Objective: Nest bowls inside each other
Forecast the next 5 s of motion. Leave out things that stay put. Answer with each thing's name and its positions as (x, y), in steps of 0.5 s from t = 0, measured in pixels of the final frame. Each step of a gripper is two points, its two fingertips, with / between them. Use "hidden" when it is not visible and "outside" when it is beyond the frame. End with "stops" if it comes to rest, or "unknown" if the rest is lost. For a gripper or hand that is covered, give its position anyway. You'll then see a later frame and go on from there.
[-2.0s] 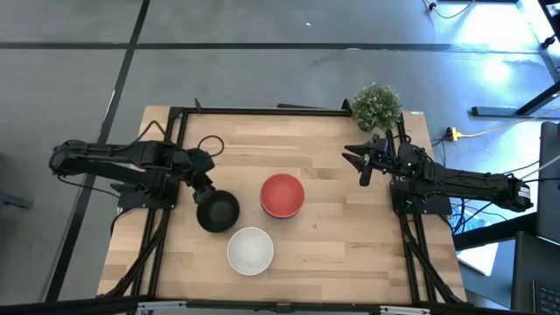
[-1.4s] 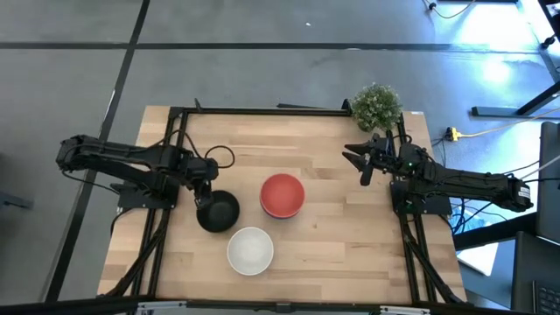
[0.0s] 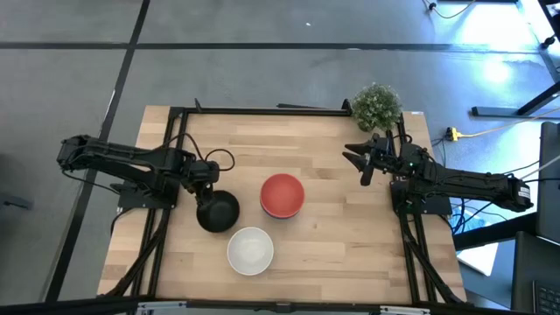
black bowl: (218, 211) (218, 211) (218, 211) (217, 212) (223, 206) (231, 195) (239, 184) (249, 175) (263, 176) (273, 180) (278, 187)
robot's left gripper: (208, 192)/(211, 198) (208, 192)/(211, 197) (210, 194)/(213, 198) (212, 196)/(212, 196) (216, 190)/(216, 190) (227, 179)/(227, 179) (236, 166)/(236, 166) (241, 153)/(241, 153) (257, 156)/(257, 156) (267, 163)/(267, 163) (274, 170)/(274, 170)

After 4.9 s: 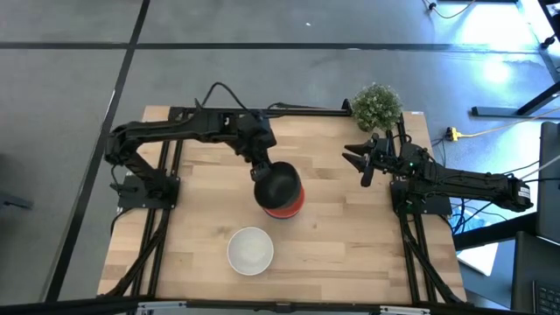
black bowl: (277, 186) (281, 194) stops
robot's left gripper: (273, 168)/(273, 168) (276, 178)/(276, 178) (276, 176)/(276, 176) (273, 180)/(273, 180) (275, 180)/(275, 181) (283, 161)/(284, 165) (274, 134)/(276, 137) (253, 126)/(255, 130) (241, 145)/(242, 147) (237, 170)/(238, 171) (232, 200)/(232, 200)

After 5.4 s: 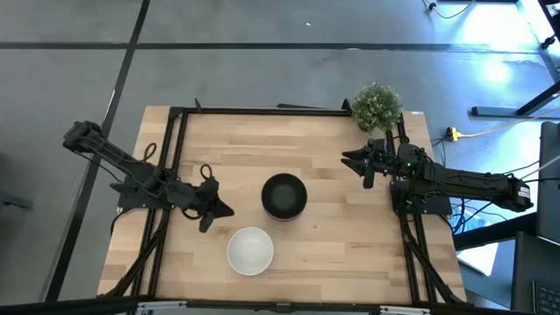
robot's left gripper: (234, 212)/(234, 214) (237, 218)/(238, 222) (246, 228)/(246, 233) (242, 227)/(243, 232) (243, 230)/(244, 236) (247, 228)/(248, 234) (247, 219)/(248, 225) (241, 224)/(242, 229) (239, 227)/(240, 231) (238, 229)/(238, 230) (239, 222)/(239, 222)

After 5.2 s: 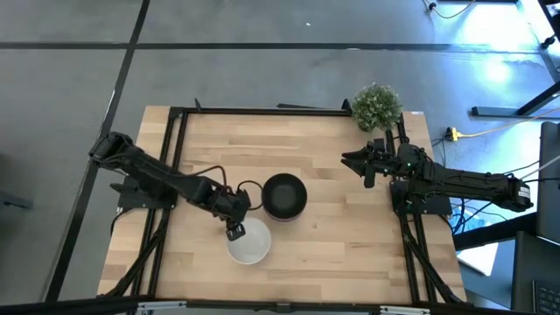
white bowl: (248, 241) (252, 228) (255, 216) (261, 208) (269, 203) (277, 198) (282, 192) stops
robot's left gripper: (243, 220)/(243, 220) (244, 212)/(244, 212) (241, 196)/(241, 196) (252, 178)/(252, 178) (265, 169)/(265, 169) (274, 172)/(274, 172) (276, 170)/(276, 170) (276, 175)/(276, 175) (278, 174)/(279, 177) (286, 167)/(287, 172) (277, 123)/(279, 129)

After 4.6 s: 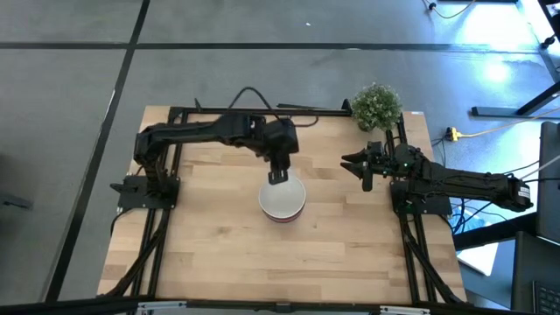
robot's left gripper: (289, 160)/(290, 166) (270, 115)/(272, 120) (234, 116)/(237, 121) (218, 125)/(221, 130) (215, 138)/(218, 142) (210, 142)/(213, 145) stops
robot's right gripper: (341, 164)/(342, 158) (341, 164)/(342, 158) (342, 162)/(343, 155) (350, 155)/(352, 148) (360, 153)/(363, 147) (361, 151)/(364, 146) (361, 152)/(365, 147) (361, 151)/(366, 146) (364, 144)/(368, 139) (358, 146)/(362, 141) (358, 146)/(362, 141)

